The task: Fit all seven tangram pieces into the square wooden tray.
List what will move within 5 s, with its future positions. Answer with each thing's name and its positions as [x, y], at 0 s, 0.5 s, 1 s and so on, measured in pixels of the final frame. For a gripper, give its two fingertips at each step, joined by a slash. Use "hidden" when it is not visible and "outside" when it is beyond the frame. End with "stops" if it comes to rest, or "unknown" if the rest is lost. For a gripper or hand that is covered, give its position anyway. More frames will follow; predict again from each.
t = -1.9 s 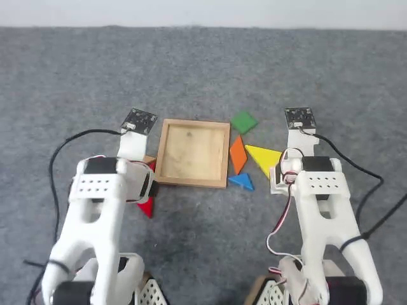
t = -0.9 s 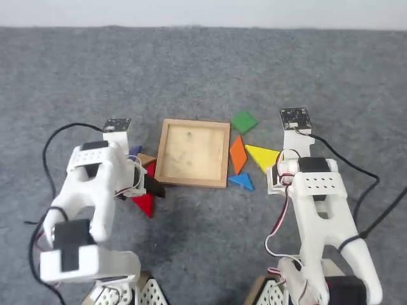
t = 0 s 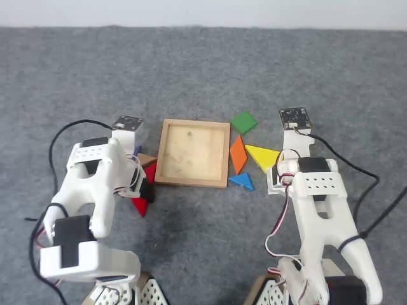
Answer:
large red triangle: [141, 187] [141, 187] [141, 187] [141, 187] [141, 187] [142, 187] [145, 191] [145, 198] [147, 190] [167, 167] [176, 157]
square wooden tray: [193, 153] [193, 153] [194, 153] [194, 152] [194, 152] [194, 152] [197, 153] [200, 156] stops
small blue triangle: [242, 181] [242, 181] [242, 181] [242, 181] [242, 181] [243, 181] [246, 181] [252, 182] stops
left gripper: [124, 193]/[153, 201] [113, 179]/[151, 189] [119, 180]/[155, 185] [122, 180]/[155, 185] [123, 180]/[153, 187] [125, 179]/[149, 185] [134, 184]/[148, 188] [141, 191]/[153, 197] [143, 185]/[154, 188] [163, 163]/[174, 163] [170, 155]/[181, 153]

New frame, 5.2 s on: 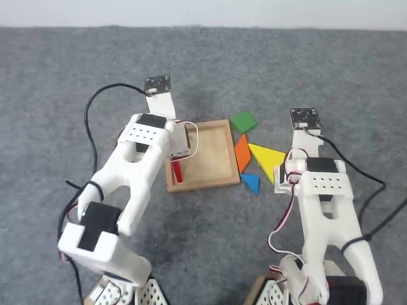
large red triangle: [176, 157] [185, 155] [185, 155] [185, 155] [183, 155] stops
left gripper: [170, 155]/[181, 153] [183, 151]/[214, 151] [191, 152]/[218, 153] [192, 153]/[215, 156] [177, 153]/[198, 154] [163, 152]/[181, 152] [145, 158]/[165, 157] [146, 159]/[165, 157] [145, 159]/[164, 157] [142, 159]/[161, 156] [141, 159]/[161, 156]
right gripper: [294, 183]/[303, 183] [294, 182]/[303, 182] [294, 182]/[303, 182] [294, 182]/[303, 182] [286, 176]/[298, 173] [279, 170]/[293, 165] [269, 165]/[288, 153] [266, 167]/[287, 153] [263, 172]/[284, 156] [263, 174]/[285, 156] [267, 173]/[287, 154]

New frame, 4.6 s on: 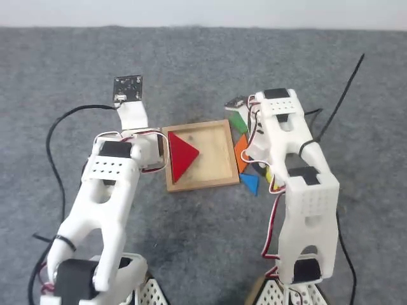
large yellow triangle: [271, 163] [269, 156] [267, 149] [267, 148] [265, 148] [265, 148] [264, 148] [261, 147] stops
right gripper: [263, 175]/[285, 156] [268, 173]/[287, 153] [274, 171]/[289, 151] [270, 159]/[288, 142] [258, 157]/[279, 139] [257, 159]/[277, 140] [259, 158]/[277, 140] [262, 157]/[274, 138] [262, 158]/[274, 138] [281, 166]/[293, 147] [272, 164]/[284, 144]

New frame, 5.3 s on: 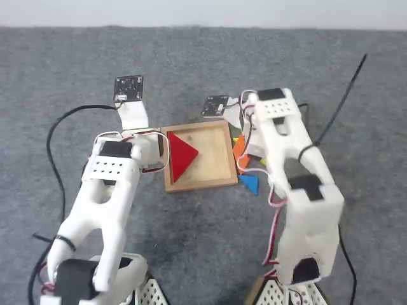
right gripper: [256, 159]/[266, 137] [266, 153]/[275, 135] [281, 159]/[290, 138] [273, 159]/[283, 138] [258, 157]/[271, 136] [257, 156]/[268, 134] [259, 155]/[268, 133] [260, 154]/[268, 133] [256, 156]/[264, 135] [251, 159]/[259, 136] [255, 157]/[263, 133]

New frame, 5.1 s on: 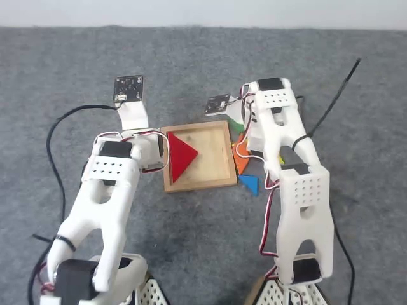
large yellow triangle: [261, 147] [261, 147] [261, 149] [260, 151] [259, 154] [259, 154] [268, 158] [303, 175] [310, 176] [310, 176] [309, 172]
orange parallelogram: [241, 153] [241, 153] [243, 155] [246, 158] [252, 165] [255, 166] [258, 171] [268, 189] stops
right gripper: [256, 157]/[263, 133] [258, 156]/[265, 133] [261, 157]/[268, 135] [266, 158]/[272, 137] [276, 160]/[283, 139] [283, 153]/[292, 134] [252, 150]/[266, 133] [289, 160]/[295, 141] [311, 155]/[319, 135] [313, 182]/[321, 157] [313, 184]/[319, 160]

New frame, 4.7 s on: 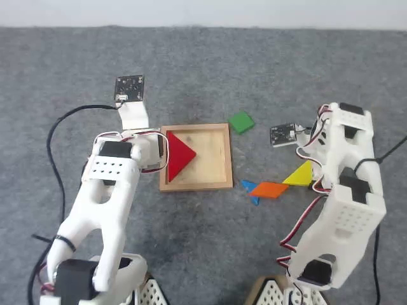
large yellow triangle: [310, 176] [309, 170] [308, 170] [308, 171] [305, 171] [300, 172] [298, 172] [298, 172] [298, 169] [302, 163] [302, 155]
right gripper: [312, 188]/[320, 163] [314, 181]/[318, 159] [312, 181]/[316, 158] [310, 180]/[314, 158] [308, 179]/[312, 157] [308, 177]/[310, 155] [299, 164]/[311, 152] [288, 156]/[308, 159] [285, 158]/[307, 165] [288, 160]/[310, 158] [289, 151]/[311, 144]

